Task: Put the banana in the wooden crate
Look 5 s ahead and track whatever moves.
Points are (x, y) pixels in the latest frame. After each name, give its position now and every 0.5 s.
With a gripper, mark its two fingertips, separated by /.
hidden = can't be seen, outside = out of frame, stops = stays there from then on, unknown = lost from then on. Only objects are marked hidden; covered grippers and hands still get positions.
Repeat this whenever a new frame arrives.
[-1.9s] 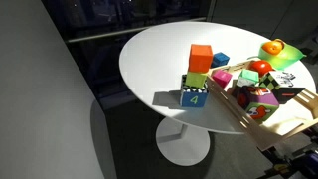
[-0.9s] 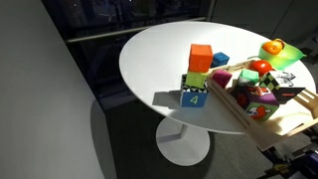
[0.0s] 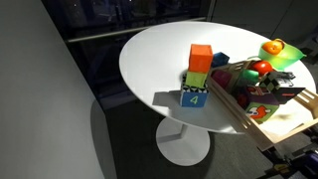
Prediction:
black robot gripper: outside outside (304, 7)/(316, 6) (304, 8)/(316, 7) (304, 8)/(316, 7) (300, 13)/(316, 13) (295, 18)/(315, 18) (291, 23)/(314, 24) (288, 30)/(310, 32) (283, 36)/(305, 39) (280, 39)/(301, 42)

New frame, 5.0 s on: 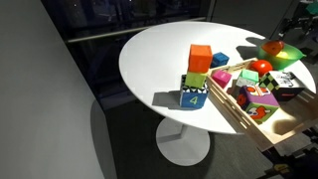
yellow banana: (290, 49) (290, 49) (291, 49) (292, 44) (293, 30) (297, 21) (303, 19) (306, 22) (306, 27) (306, 29) (304, 32)
black robot gripper: (280, 39)/(301, 42) (277, 41)/(297, 44) (278, 41)/(290, 44) (279, 37)/(286, 39) (280, 25)/(286, 26) (283, 18)/(290, 17) (291, 18)/(298, 15) (298, 22)/(304, 18) (300, 28)/(306, 24) (299, 30)/(305, 26) (297, 33)/(303, 28)

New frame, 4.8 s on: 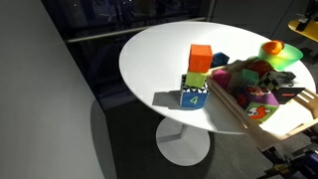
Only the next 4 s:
yellow banana: (306, 29) (302, 36) (298, 55) (294, 74) (287, 84) (279, 92) (271, 99) stops
black robot gripper: (299, 30)/(305, 26) (294, 37)/(300, 32) (291, 49)/(300, 43) (288, 61)/(301, 54) outside outside outside outside outside

